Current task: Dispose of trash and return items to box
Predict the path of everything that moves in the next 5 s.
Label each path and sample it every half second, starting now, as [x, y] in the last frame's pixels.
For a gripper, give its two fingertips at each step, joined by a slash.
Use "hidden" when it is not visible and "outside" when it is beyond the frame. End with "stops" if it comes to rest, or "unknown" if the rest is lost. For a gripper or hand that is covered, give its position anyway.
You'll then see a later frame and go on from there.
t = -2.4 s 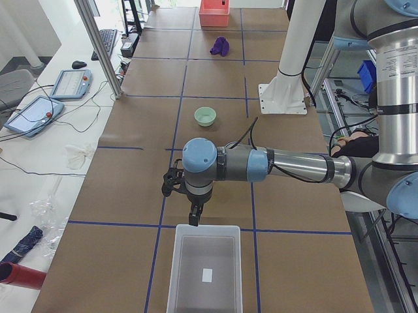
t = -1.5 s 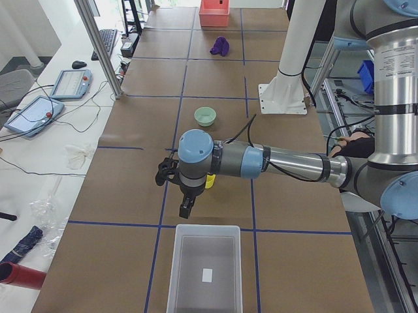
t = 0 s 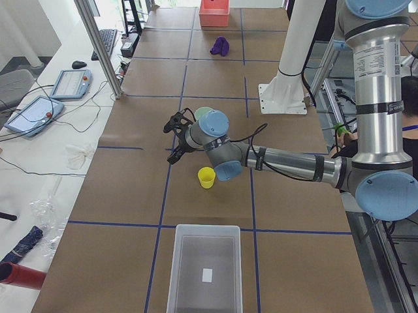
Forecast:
yellow cup: [206, 177] [206, 177] [206, 177] [206, 177] [207, 177] [210, 177] [204, 209] [202, 232] [207, 239] [211, 245] [205, 252]
robot's left gripper: [170, 160]/[183, 144] [187, 177]/[193, 161] [198, 185]/[201, 173] [204, 188]/[207, 176] [205, 181]/[206, 181] [207, 181]/[207, 181] [200, 204]/[201, 203] [195, 240]/[196, 239] [199, 252]/[200, 251] [206, 246]/[206, 246] [206, 250]/[215, 240]

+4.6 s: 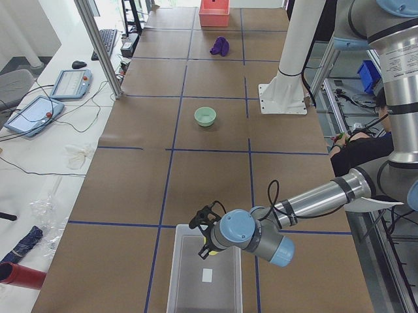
yellow cup: [212, 246] [203, 253] [193, 259] [191, 263] stops
light green bowl: [205, 117] [205, 117] [205, 117] [205, 117] [205, 117] [205, 117] [202, 117] [194, 116] [187, 116] [187, 137] [197, 190]
robot's left gripper: [207, 246]/[207, 246] [205, 249]/[215, 238] [187, 210]/[198, 196] [179, 154]/[186, 140] [191, 125]/[192, 112] [203, 120]/[203, 108] [212, 129]/[210, 120] [211, 120]/[210, 120] [191, 110]/[191, 110] [165, 150]/[166, 150] [168, 237]/[168, 236]

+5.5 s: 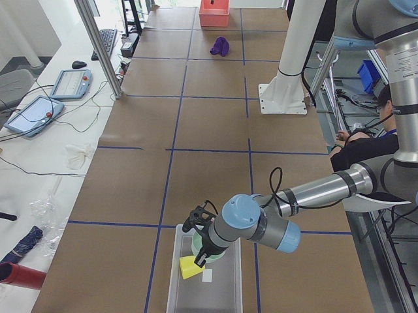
light green bowl: [209, 246] [217, 258] stops
purple cloth: [220, 46] [220, 46] [220, 46] [220, 46] [220, 46] [220, 46] [220, 46] [217, 29] [213, 12] [212, 4] [215, 11]
robot's left gripper: [199, 258]/[199, 258] [210, 259]/[211, 257] [198, 255]/[213, 241] [178, 231]/[194, 213] [179, 230]/[192, 209] [175, 221]/[188, 200] [178, 226]/[190, 204] [178, 227]/[190, 205] [177, 226]/[190, 205] [178, 227]/[191, 205] [186, 233]/[197, 211]
robot's right gripper: [212, 6]/[209, 2] [212, 6]/[209, 2] [209, 6]/[206, 2] [207, 15]/[204, 12] [212, 31]/[210, 26] [217, 43]/[216, 37] [218, 42]/[218, 41] [212, 21]/[212, 21] outside outside outside

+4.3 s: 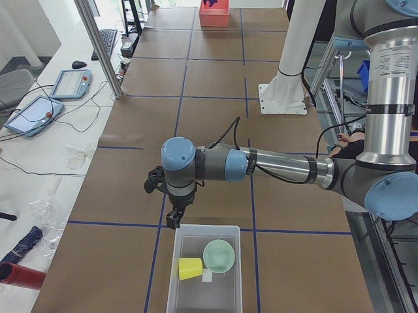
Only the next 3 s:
purple cloth: [210, 1] [214, 8] [216, 13] stops
robot's left gripper: [177, 226]/[190, 204] [181, 229]/[193, 207] [192, 238]/[203, 214] [196, 240]/[205, 217] [199, 242]/[208, 218] [200, 243]/[209, 220] [204, 245]/[212, 221]
robot's right gripper: outside outside outside [215, 2]/outside stops

